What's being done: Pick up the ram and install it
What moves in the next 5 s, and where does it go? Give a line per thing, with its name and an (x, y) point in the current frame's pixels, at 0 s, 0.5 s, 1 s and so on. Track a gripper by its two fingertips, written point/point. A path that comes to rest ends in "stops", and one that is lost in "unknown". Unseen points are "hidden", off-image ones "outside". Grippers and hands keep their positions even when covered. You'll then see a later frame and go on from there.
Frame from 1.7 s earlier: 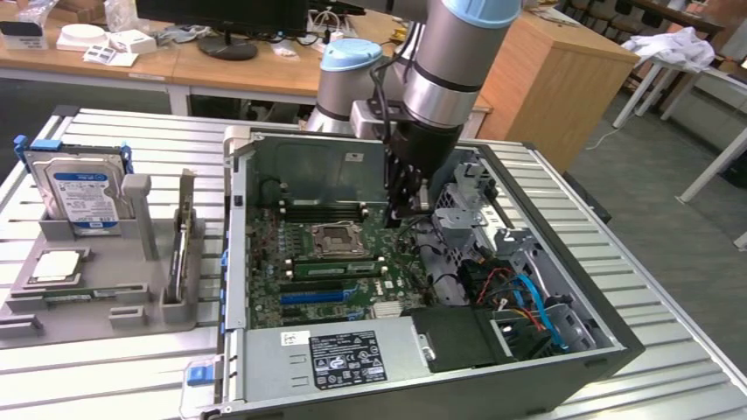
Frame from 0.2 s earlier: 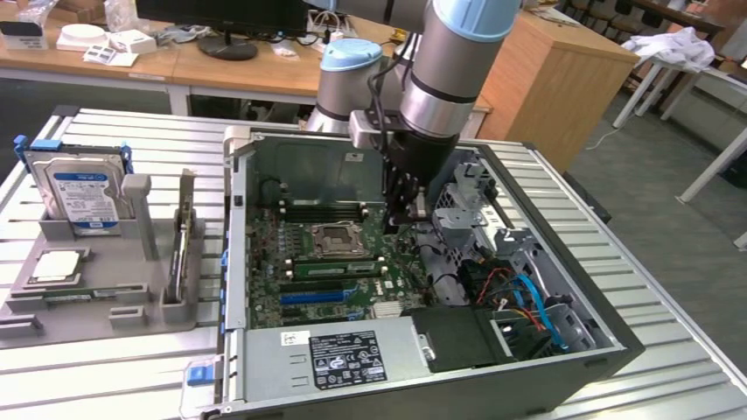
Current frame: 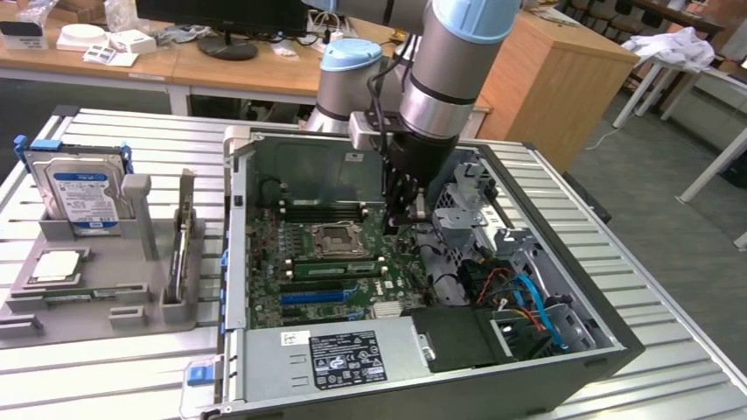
gripper: (388, 233)/(388, 233) (387, 234)/(387, 235) (386, 236)/(386, 236) (386, 238)/(386, 238) (385, 240)/(385, 240) (385, 241)/(385, 241) (384, 242)/(385, 242) stops

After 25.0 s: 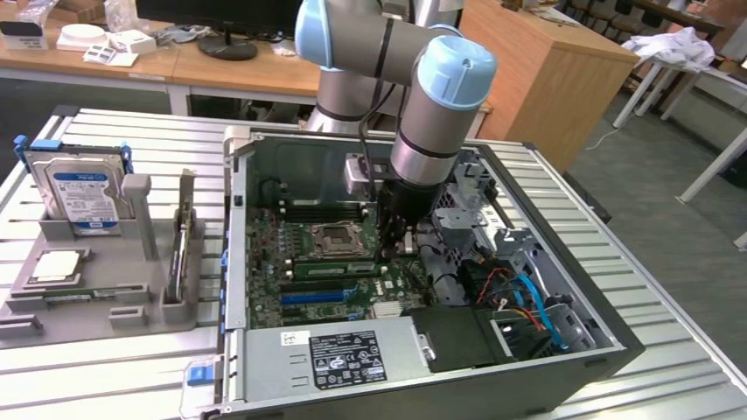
gripper: (381, 263)/(381, 263) (381, 263)/(381, 263) (381, 263)/(381, 263) (381, 263)/(381, 263) (381, 263)/(381, 263) (381, 263)/(381, 264) (381, 264)/(381, 264) (381, 262)/(382, 262) (383, 256)/(384, 256) (386, 250)/(386, 250) (387, 245)/(387, 245)

